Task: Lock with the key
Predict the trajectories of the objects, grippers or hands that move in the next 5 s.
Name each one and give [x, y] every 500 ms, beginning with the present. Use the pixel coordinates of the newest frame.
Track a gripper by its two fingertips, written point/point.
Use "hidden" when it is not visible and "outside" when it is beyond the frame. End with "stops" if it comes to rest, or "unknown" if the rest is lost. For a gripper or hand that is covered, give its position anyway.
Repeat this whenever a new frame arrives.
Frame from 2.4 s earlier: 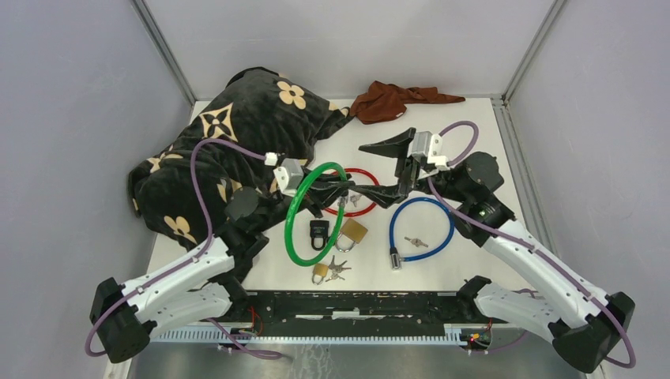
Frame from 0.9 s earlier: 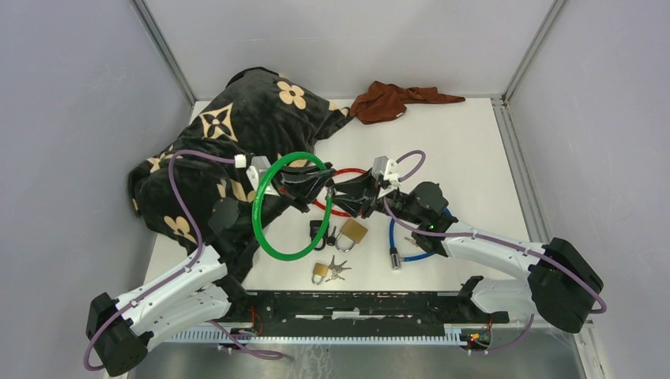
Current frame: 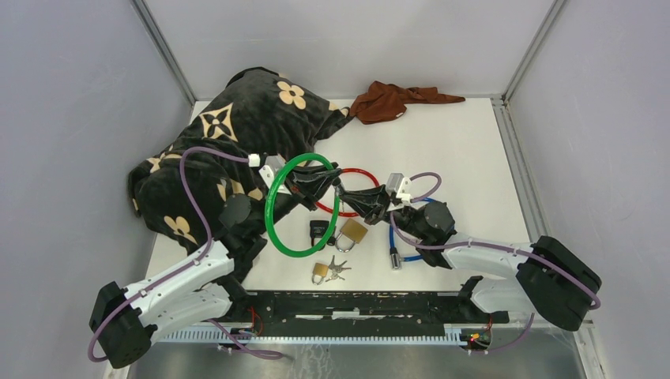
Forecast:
green cable lock: [303, 205] [304, 202] [306, 203] [267, 185] [284, 177] [287, 169] [297, 154] [323, 141] [320, 165] [323, 176] [320, 167]
silver keys of the green lock: [341, 193] [343, 195] [344, 197] [318, 160] [309, 177] [304, 192] [310, 194] [335, 188] [341, 201] [346, 203] [341, 195]
robot's left gripper: [338, 164]/[338, 164] [338, 167]/[338, 167] [339, 168]/[339, 168] [291, 128]/[291, 128] [301, 149]/[301, 149] [297, 151]/[297, 151] [298, 156]/[298, 156] [301, 169]/[319, 178] [318, 171]/[332, 189] [327, 175]/[328, 176] [317, 163]/[318, 164]
robot's right gripper: [339, 193]/[339, 193] [343, 198]/[343, 198] [349, 203]/[349, 203] [354, 218]/[355, 215] [332, 228]/[342, 197] [300, 213]/[314, 183] [306, 188]/[307, 187] [344, 156]/[345, 153] [351, 189]/[351, 186] [353, 186]/[353, 174] [349, 174]/[354, 155]

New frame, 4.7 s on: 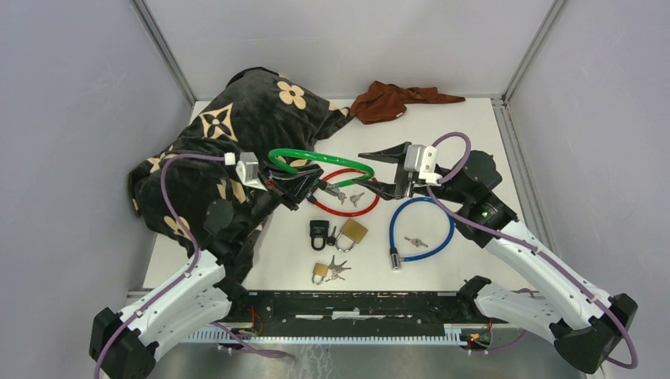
green cable lock: [321, 170] [318, 165] [319, 166] [321, 166] [320, 166] [317, 165] [313, 162] [309, 158] [308, 163] stops
robot's left gripper: [320, 166]/[321, 167] [316, 162]/[317, 163] [313, 167]/[315, 169] [312, 164]/[313, 165] [312, 164]/[313, 166] [311, 164]/[313, 166] [311, 164]/[313, 166] [311, 157]/[312, 158] stops
robot's right gripper: [353, 178]/[358, 155] [349, 166]/[349, 165] [360, 161]/[361, 159] [358, 167]/[358, 165] [354, 165]/[355, 163] [350, 164]/[351, 162] [348, 163]/[349, 161] [338, 160]/[339, 157] [336, 162]/[337, 157] [336, 190]/[339, 157] [339, 193]/[343, 165]

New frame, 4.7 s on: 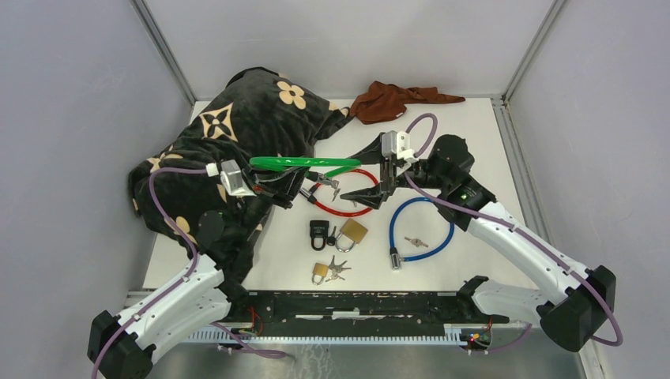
green cable lock: [306, 168] [305, 165] [304, 163] [304, 163] [303, 155] [300, 151] [306, 169] [311, 181] [315, 179] [317, 171] [319, 166]
robot's right gripper: [341, 194]/[342, 162] [346, 204]/[358, 176] [332, 198]/[342, 182] [328, 185]/[334, 177] [331, 180]/[331, 180] [326, 181]/[326, 181] [325, 188]/[327, 182] [324, 195]/[333, 167] [339, 174]/[340, 171] [352, 163]/[353, 159] [347, 152]/[349, 149]

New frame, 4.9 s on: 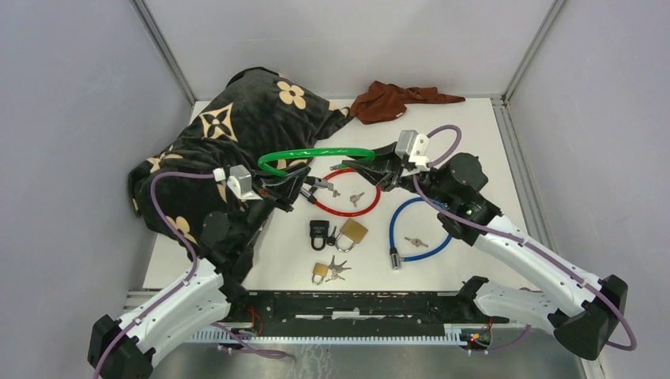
green cable lock: [316, 164] [326, 172] [332, 171] [327, 161] [325, 159] [325, 160] [325, 160] [325, 156] [324, 153] [320, 145] [316, 141]
silver keys of the green lock: [334, 191] [334, 199] [332, 199] [328, 189] [327, 184] [327, 182] [327, 180] [328, 177] [329, 179] [333, 175] [335, 172]
robot's left gripper: [307, 164]/[308, 165] [311, 174]/[312, 174] [306, 167]/[308, 168] [299, 159]/[301, 159] [298, 155]/[300, 155] [299, 155]/[301, 155] [299, 155]/[301, 155] [304, 156]/[306, 157] [307, 164]/[308, 165] [303, 153]/[304, 154] [300, 148]/[301, 149]
robot's right gripper: [344, 157]/[345, 154] [346, 158]/[362, 138] [377, 178]/[401, 150] [377, 195]/[390, 164] [329, 206]/[337, 184] [323, 191]/[329, 176] [323, 183]/[325, 180] [327, 175]/[327, 175] [333, 181]/[333, 180] [334, 182]/[339, 168] [328, 183]/[335, 165]

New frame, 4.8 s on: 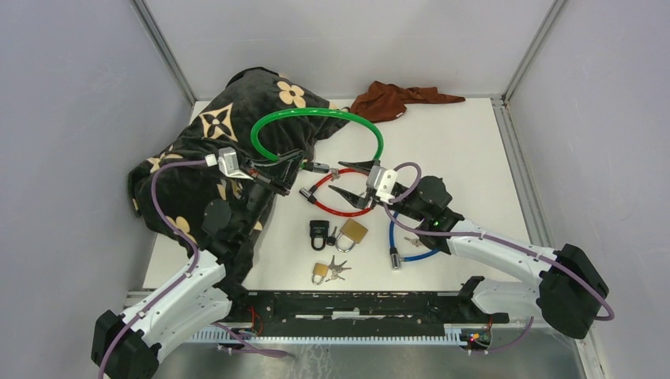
green cable lock: [317, 140] [314, 143] [312, 146] [311, 151] [310, 156] [312, 157] [315, 160] [317, 164] [312, 172] stops
silver keys of the green lock: [335, 173] [334, 171] [334, 170] [331, 175] [329, 180] [330, 183] [330, 184] [330, 183] [323, 177] stops
robot's left gripper: [301, 149]/[302, 150] [299, 148]/[300, 148] [299, 148]/[300, 148] [297, 148]/[299, 149] [300, 161]/[301, 163] [305, 168]/[306, 170] [302, 166]/[304, 168] [297, 161]/[299, 162] stops
robot's right gripper: [329, 184]/[338, 163] [327, 179]/[333, 165] [326, 175]/[331, 163] [326, 163]/[326, 163] [325, 178]/[325, 178] [328, 190]/[328, 190] [328, 197]/[328, 184] [346, 200]/[348, 182] [366, 237]/[363, 218] [374, 213]/[383, 179] [366, 192]/[374, 169]

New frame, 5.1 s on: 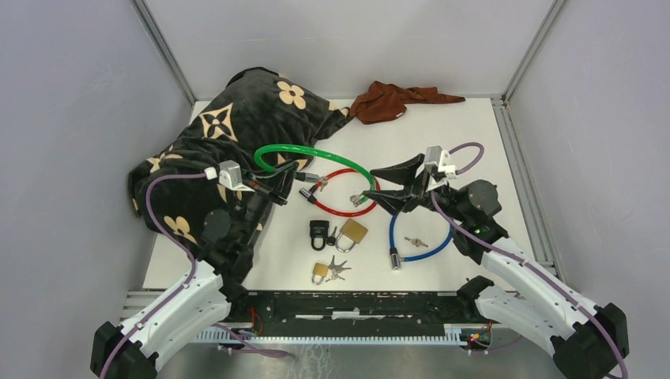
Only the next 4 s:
green cable lock: [315, 171] [297, 173] [279, 175] [275, 183] [289, 198] [298, 194] [298, 158] [301, 161] [303, 163]
silver keys of the green lock: [322, 181] [320, 185] [318, 189] [319, 194] [324, 201] [323, 205] [311, 205] stops
robot's left gripper: [294, 160]/[295, 160] [293, 162]/[294, 163] [280, 174]/[281, 176] [285, 193]/[286, 195] [301, 214]/[303, 216] [297, 178]/[299, 180] [286, 185]/[290, 184] [281, 192]/[287, 190] [272, 190]/[285, 185]
robot's right gripper: [365, 189]/[371, 171] [361, 146]/[361, 146] [327, 144]/[327, 144] [316, 149]/[316, 149] [328, 152]/[328, 152] [350, 142]/[350, 142] [342, 149]/[342, 149] [342, 152]/[342, 152] [343, 155]/[343, 155]

